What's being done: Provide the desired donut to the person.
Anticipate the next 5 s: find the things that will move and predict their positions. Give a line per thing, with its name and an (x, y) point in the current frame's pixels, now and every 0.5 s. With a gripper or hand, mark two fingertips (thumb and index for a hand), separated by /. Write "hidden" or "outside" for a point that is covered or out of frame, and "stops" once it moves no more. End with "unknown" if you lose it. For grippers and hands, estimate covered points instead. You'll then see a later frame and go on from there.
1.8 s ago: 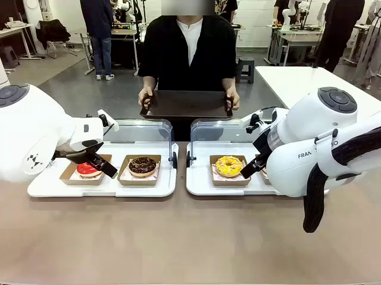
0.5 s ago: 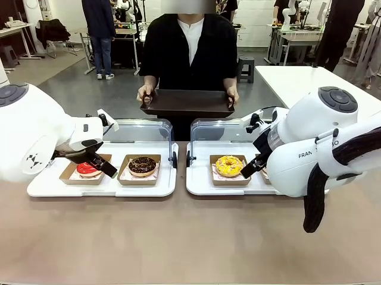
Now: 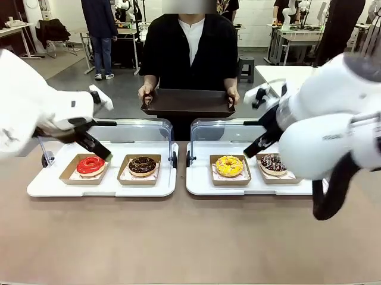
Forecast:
dark serving tray with handles: (188, 103) (188, 103) (188, 103) (187, 103) (186, 102) (188, 100) (190, 100) (186, 100) (181, 99) (176, 97) (173, 96)
hand on the left: (148, 93)/(143, 101) (147, 93)/(143, 101) (146, 93)/(143, 101) (146, 93)/(143, 101) (144, 92)/(142, 100) (145, 92)/(144, 99) (149, 92)/(146, 99) (146, 92)/(142, 99) (140, 92)/(137, 98) (136, 91)/(133, 97) (132, 90)/(129, 97)
hand on the right: (230, 95)/(234, 104) (230, 95)/(234, 104) (230, 95)/(234, 104) (229, 95)/(233, 104) (229, 94)/(232, 103) (231, 93)/(234, 101) (234, 94)/(236, 101) (231, 92)/(234, 102) (224, 85)/(225, 97) (218, 82)/(218, 95) (217, 86)/(218, 101)
robot's left gripper: (109, 159)/(90, 145) (74, 133)/(53, 115) (73, 134)/(52, 115) (62, 115)/(60, 107) (20, 103)/(34, 97) outside/(13, 86) outside/(20, 89) outside/(16, 90) stops
robot's right gripper: (267, 141)/(246, 156) (311, 106)/(284, 128) (312, 108)/(286, 130) (304, 96)/(300, 103) (338, 87)/(351, 86) (349, 94)/(372, 95) (349, 96)/(373, 98) (352, 99)/(376, 100) stops

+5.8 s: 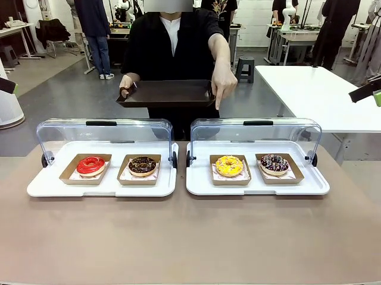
dark serving tray with handles: (167, 94) (170, 95) (173, 96) stops
hand on the left: (126, 88)/(123, 96) (131, 88)/(128, 96) (136, 88)/(133, 95) (138, 88)/(134, 95) stops
hand on the right: (214, 94)/(217, 109) (217, 95)/(220, 111) (220, 96)/(222, 112) (220, 98)/(222, 114) (220, 99)/(222, 115) stops
robot's right gripper: (351, 99)/(375, 101) (351, 99)/(375, 101) (351, 99)/(375, 101) (341, 102)/(364, 104) (306, 102)/(326, 105) (271, 132)/(285, 141) (254, 147)/(266, 157) (254, 147)/(266, 157) (251, 157)/(262, 171) (246, 164)/(253, 183) (243, 159)/(247, 180)

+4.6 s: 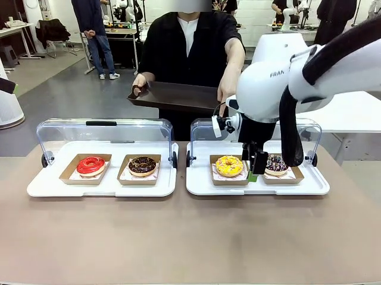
robot's right gripper: (245, 162)/(251, 182) (243, 160)/(247, 181) (243, 161)/(247, 181) (244, 164)/(248, 184) (241, 167)/(245, 186) (244, 168)/(247, 186) (244, 169)/(247, 187) (243, 169)/(246, 188) (241, 174)/(244, 189) (242, 180)/(244, 186) (243, 183)/(243, 183)

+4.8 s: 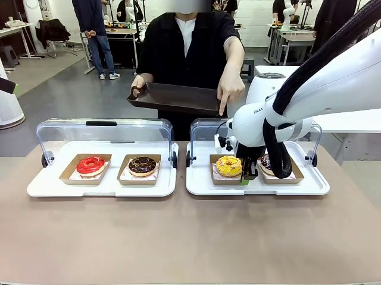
yellow sprinkled donut in a cardboard box: (230, 169) (231, 169) (231, 168) (235, 146) (239, 121) (233, 104) (228, 100) (228, 100) (226, 96) (224, 92) (211, 88)
dark serving tray with handles: (174, 99) (175, 98) (176, 98) (179, 97) (182, 97) (183, 93) (183, 102) (182, 108) stops
hand on the left: (139, 88)/(135, 95) (139, 87)/(135, 94) (139, 87)/(135, 94) (140, 88)/(136, 95) (142, 89)/(138, 96) (138, 84)/(135, 93) (134, 90)/(130, 100) (130, 95)/(126, 106) stops
hand on the right: (218, 99)/(220, 115) (220, 97)/(222, 113) (223, 90)/(226, 104) (225, 72)/(230, 78) (224, 84)/(229, 95) (226, 82)/(232, 94) (234, 88)/(238, 100) (236, 91)/(240, 106) (237, 93)/(240, 107) (237, 95)/(240, 109) (238, 92)/(240, 109)
robot's right gripper: (243, 183)/(243, 183) (243, 182)/(243, 182) (245, 180)/(245, 181) (254, 155)/(254, 155) (261, 128)/(261, 128) (249, 106)/(249, 106) (243, 104)/(243, 104) (244, 104)/(244, 104) (244, 104)/(244, 104) (242, 101)/(242, 101) (226, 87)/(226, 87)

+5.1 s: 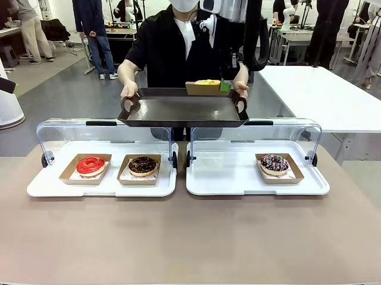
yellow sprinkled donut in a cardboard box: (208, 88) (210, 97) (213, 99) (217, 101) (219, 103) (219, 102) (218, 101) (214, 99) (211, 98) (211, 94) (214, 86)
dark serving tray with handles: (183, 107) (185, 107) (185, 107) (185, 106) (185, 106) (185, 105) (184, 105) (180, 103) (177, 102) (179, 97) (185, 90)
hand on the left: (130, 97)/(127, 108) (131, 96)/(128, 107) (131, 96)/(128, 107) (132, 95)/(128, 107) (132, 95)/(129, 106) (133, 94)/(129, 106) (131, 93)/(128, 104) (127, 91)/(125, 102) (124, 90)/(122, 101) (128, 86)/(125, 97) (138, 81)/(136, 89)
hand on the right: (238, 91)/(240, 109) (238, 91)/(242, 108) (239, 91)/(242, 107) (240, 91)/(242, 107) (240, 91)/(242, 106) (240, 91)/(243, 106) (239, 90)/(241, 105) (235, 88)/(238, 102) (231, 85)/(234, 101) (231, 83)/(234, 96) (233, 80)/(236, 90)
robot's right gripper: (223, 89)/(223, 89) (224, 99)/(224, 100) (232, 103)/(232, 103) (231, 102)/(233, 108) (230, 97)/(235, 108) (230, 96)/(235, 107) (231, 93)/(237, 104) (253, 92)/(258, 107) (259, 104)/(263, 121) (259, 103)/(263, 119) (263, 93)/(272, 109)

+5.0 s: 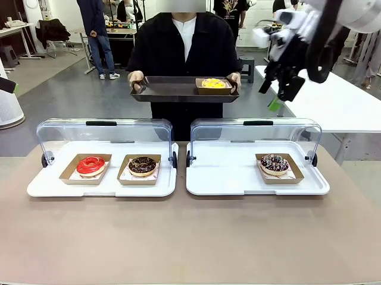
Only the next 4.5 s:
dark serving tray with handles: (185, 90) (190, 91) (193, 93) (193, 93) (192, 92) (192, 91) (194, 89) stops
hand on the left: (138, 81)/(136, 89) (147, 84)/(145, 92) (151, 85)/(149, 93) (151, 85)/(149, 94) (143, 77)/(143, 90) (141, 75)/(140, 92) (143, 80)/(140, 98) (146, 91)/(143, 109) stops
robot's right gripper: (263, 93)/(272, 109) (307, 93)/(319, 109) (334, 96)/(348, 110) (329, 104)/(342, 116) stops

